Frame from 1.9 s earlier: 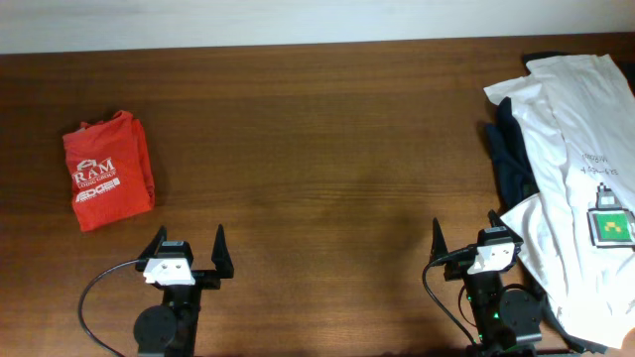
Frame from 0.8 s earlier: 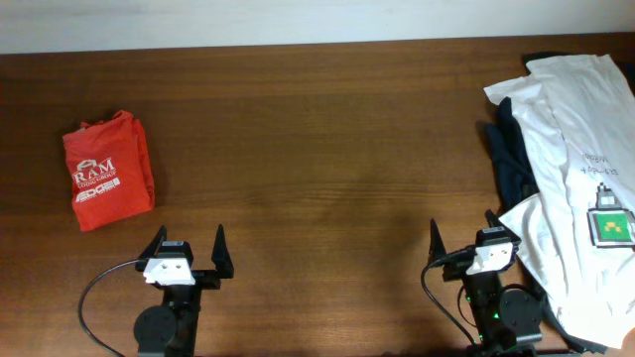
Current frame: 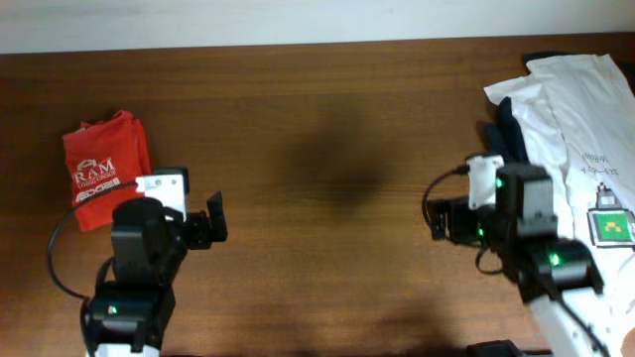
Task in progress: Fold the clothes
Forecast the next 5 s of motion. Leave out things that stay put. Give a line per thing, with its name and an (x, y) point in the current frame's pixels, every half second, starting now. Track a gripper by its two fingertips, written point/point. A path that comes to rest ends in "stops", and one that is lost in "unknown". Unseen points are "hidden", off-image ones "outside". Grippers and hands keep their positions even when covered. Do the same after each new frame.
white T-shirt with robot print: (580, 193) (580, 193) (580, 193) (580, 193) (566, 160) (494, 162) (452, 169) (446, 171) stops
robot's left gripper: (163, 198)/(218, 196) (164, 197)/(218, 195) (164, 198)/(218, 196) (164, 197)/(218, 196) (164, 196)/(218, 194) (163, 195)/(218, 194) (166, 194)/(220, 193) (251, 225)/(289, 216) (289, 194)/(289, 194) (244, 199)/(280, 180) (289, 222)/(313, 208)
robot's right gripper: (429, 205)/(479, 196) (481, 222)/(517, 238) (496, 223)/(519, 234) (513, 237)/(515, 238) (504, 168)/(504, 168) (348, 154)/(348, 154) (294, 159)/(337, 134) (426, 149)/(480, 153) (427, 151)/(482, 156) (434, 152)/(489, 156) (435, 155)/(490, 159)

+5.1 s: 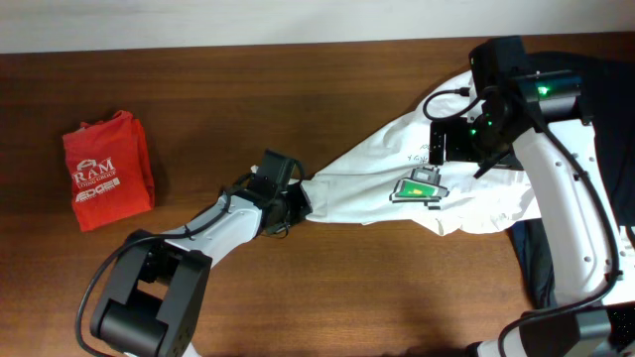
white T-shirt with robot print: (446, 171) (311, 154) (304, 155) (304, 155) (280, 174) (280, 174) (280, 174) (278, 176) (268, 186) stops
robot's left gripper: (301, 211)/(303, 210) (151, 149)/(178, 123) (258, 224)/(285, 215) (263, 217)/(279, 212) (166, 226)/(192, 210) (232, 277)/(270, 251) (245, 268)/(264, 254) (252, 261)/(252, 261) (182, 257)/(182, 257) stops
robot's right gripper: (435, 155)/(490, 159) (439, 155)/(495, 159) (439, 156)/(495, 160) (439, 157)/(496, 160) (440, 157)/(496, 161) (440, 158)/(496, 162) (440, 159)/(496, 162) (440, 160)/(496, 163) (414, 181)/(462, 186) (410, 185)/(444, 194) (426, 187)/(426, 187)

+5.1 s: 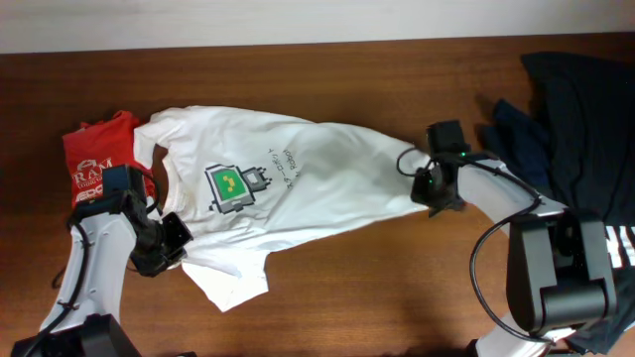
white T-shirt with robot print: (268, 189) (281, 162) (295, 135) (300, 76) (313, 80) (331, 143) (326, 150) (320, 156) stops
robot's left gripper: (182, 253)/(182, 253) (122, 114)/(122, 114) (63, 72)/(63, 72) outside (200, 112)/(200, 112) (213, 223)/(213, 223) (192, 259)/(192, 259) (190, 186)/(190, 186) (191, 159)/(197, 157) (232, 187)/(261, 181) (253, 211)/(254, 211)
robot's right gripper: (429, 196)/(429, 196) (516, 112)/(516, 112) (563, 79)/(564, 79) outside (488, 115)/(488, 115) (473, 222)/(474, 222) (485, 250)/(486, 250) (472, 178)/(473, 178) (458, 157)/(470, 160) (447, 198)/(467, 204) (447, 203)/(467, 208)

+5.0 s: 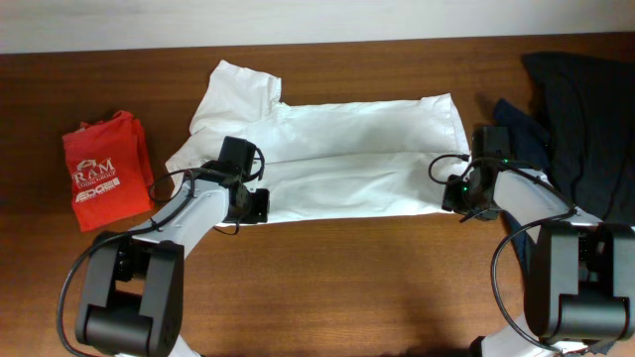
white T-shirt with robot print: (317, 158) (317, 158) (317, 160) (317, 165) (313, 205) (314, 210) (316, 212) (316, 213) (317, 215) (318, 223) (320, 238)
robot's left gripper: (252, 211)/(257, 211) (244, 174)/(273, 175) (158, 208)/(188, 193) (178, 221)/(178, 221) (159, 271)/(159, 271) (146, 210)/(173, 195) (197, 118)/(228, 115) (234, 132)/(234, 132) (216, 135)/(216, 135) (217, 149)/(217, 149) (196, 195)/(196, 195)
robot's right gripper: (447, 203)/(467, 208) (447, 203)/(467, 208) (456, 208)/(458, 209) (458, 219)/(458, 220) (471, 263)/(471, 263) (454, 204)/(487, 215) (448, 203)/(482, 213) (447, 187)/(480, 197) (433, 144)/(461, 152) (449, 154)/(450, 154) (473, 199)/(474, 199)

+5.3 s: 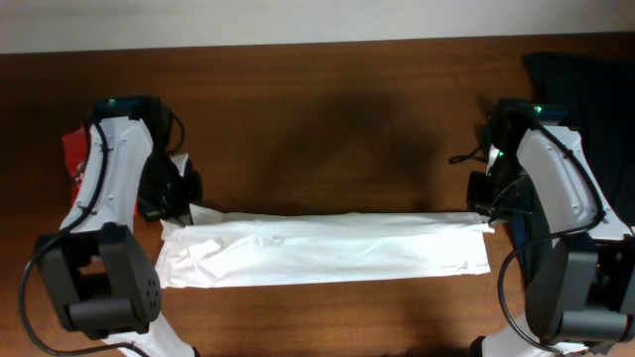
robot's left gripper: (192, 227)/(192, 227) (184, 259)/(210, 251) (214, 221)/(231, 217) (251, 258)/(273, 255) (198, 252)/(225, 246) (199, 254)/(212, 251) (176, 240)/(176, 240) (157, 231)/(189, 216) (138, 241)/(169, 216) stops
robot's right gripper: (484, 223)/(485, 223) (473, 231)/(493, 235) (470, 234)/(493, 239) (470, 236)/(494, 241) (470, 236)/(494, 240) (470, 235)/(494, 240) (470, 235)/(494, 240) (466, 232)/(512, 243) (452, 242)/(494, 251) (467, 245)/(468, 245) (436, 209)/(436, 209)

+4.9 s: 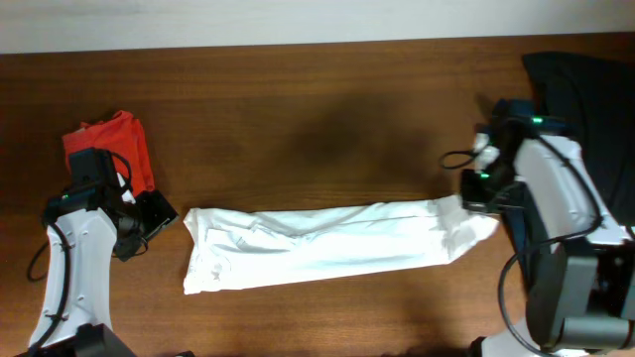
white T-shirt with robot print: (329, 243) (304, 246) (301, 246) (301, 246) (301, 246) (249, 237) (266, 237) (288, 237) (291, 235) (294, 242) (298, 249)
robot's left gripper: (140, 241)/(170, 215) (140, 241)/(170, 215) (140, 241)/(170, 216) (159, 241)/(193, 219) (188, 255)/(216, 242) (172, 233)/(172, 233) (234, 198)/(234, 198) (297, 207)/(299, 207) (308, 200)/(334, 201) (222, 176)/(250, 169) (230, 217)/(258, 212)
robot's right gripper: (469, 211)/(469, 211) (357, 226)/(358, 226) (334, 235)/(349, 231) (389, 225)/(401, 225) (401, 222)/(413, 222) (417, 219)/(429, 219) (441, 216)/(454, 217) (442, 218)/(455, 219) (442, 220)/(454, 221) (339, 226)/(349, 224) (308, 252)/(316, 250)

